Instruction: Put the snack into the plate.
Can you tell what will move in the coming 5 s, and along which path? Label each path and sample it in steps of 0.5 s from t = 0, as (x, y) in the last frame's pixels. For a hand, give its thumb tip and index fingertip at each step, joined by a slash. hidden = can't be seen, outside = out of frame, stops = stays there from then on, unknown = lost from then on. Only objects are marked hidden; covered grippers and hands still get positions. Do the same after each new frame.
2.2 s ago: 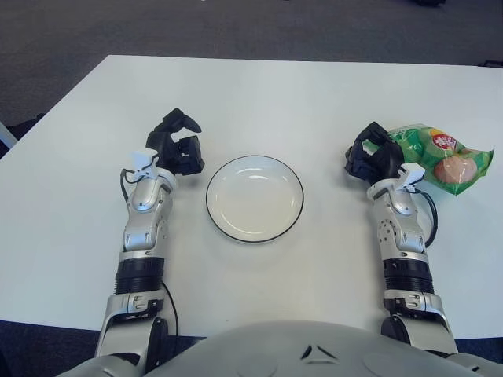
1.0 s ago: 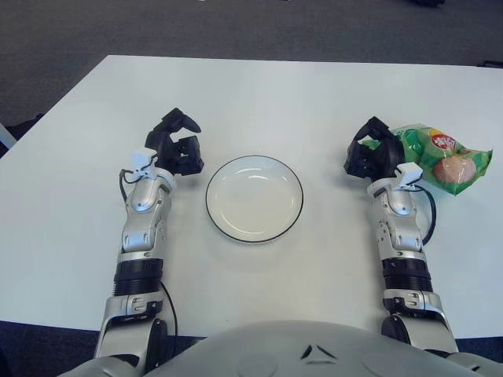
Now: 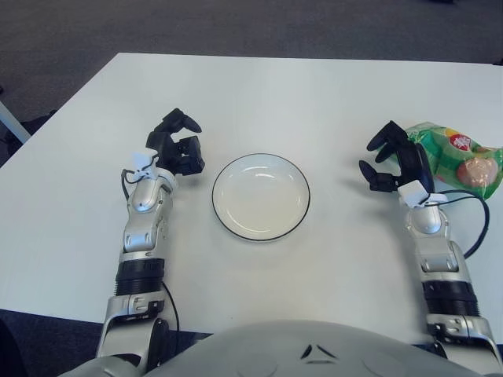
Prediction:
green Lay's chip bag: (450, 156) (450, 156) (450, 156) (451, 156) (453, 156) (455, 155) (452, 154) (449, 153) (446, 149) (443, 146) (443, 143)
right robot hand: (360, 161)/(367, 149) (380, 160)/(388, 131) (398, 156)/(405, 114) (408, 153)/(414, 109) (417, 148)/(424, 104) (432, 151)/(441, 107) (435, 156)/(444, 118) (436, 156)/(445, 123) (435, 151)/(445, 120) stops

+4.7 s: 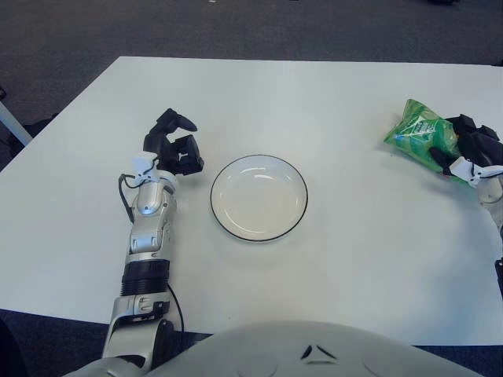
green Lay's chip bag: (442, 145) (443, 141) (446, 140) (430, 133) (404, 128) (381, 125) (363, 111) (348, 93) (341, 90) (336, 87) (317, 93)
right robot hand: (430, 148)/(442, 121) (435, 149)/(448, 119) (439, 148)/(452, 119) (428, 138)/(442, 112) (411, 128)/(421, 107) (395, 123)/(403, 103) (379, 109)/(385, 86) (369, 91)/(373, 64) (362, 87)/(368, 66) (359, 86)/(364, 64) (341, 107)/(347, 75)

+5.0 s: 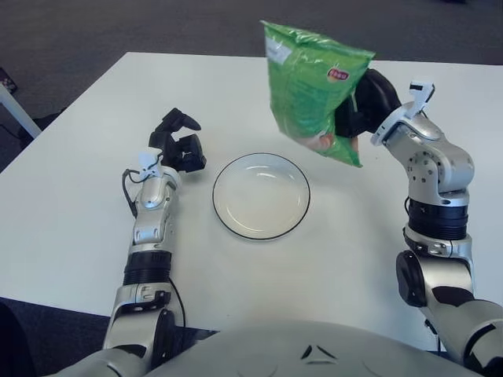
green Lay's chip bag: (317, 93) (296, 108) (290, 122) (283, 136) (278, 147) (267, 156) (263, 160) (261, 163) stops
right robot hand: (341, 107)/(347, 75) (327, 116)/(324, 81) (318, 129)/(302, 91) (309, 142)/(280, 101) (300, 156)/(274, 115) (292, 162)/(264, 126) (290, 169)/(254, 121) (291, 175)/(245, 113) (291, 181)/(235, 104) (310, 165)/(256, 85) (323, 152)/(272, 69)

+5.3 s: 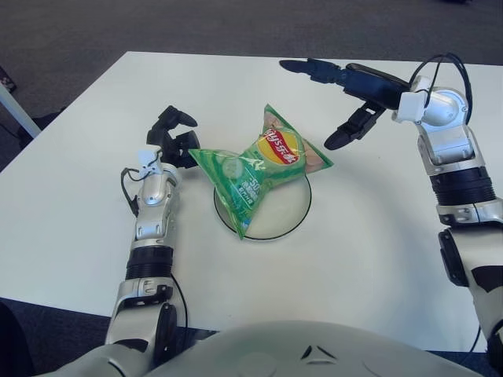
green Lay's chip bag: (259, 166) (257, 167) (255, 168) (255, 168) (254, 170) (254, 173) (255, 175) (254, 176) stops
left robot hand: (193, 131)/(197, 125) (191, 131)/(196, 125) (189, 130)/(194, 125) (188, 130)/(193, 124) (190, 132)/(195, 126) (193, 134)/(197, 129) (195, 137)/(200, 131) (196, 138)/(202, 132) stops
right robot hand: (325, 147)/(279, 63) (328, 111)/(302, 62) (336, 75)/(323, 64) (350, 81)/(329, 92) (348, 114)/(329, 130) (345, 131)/(329, 147) (343, 137)/(329, 154) (341, 140)/(327, 157) (339, 141)/(325, 158) (336, 141)/(323, 158) (334, 138)/(323, 156)

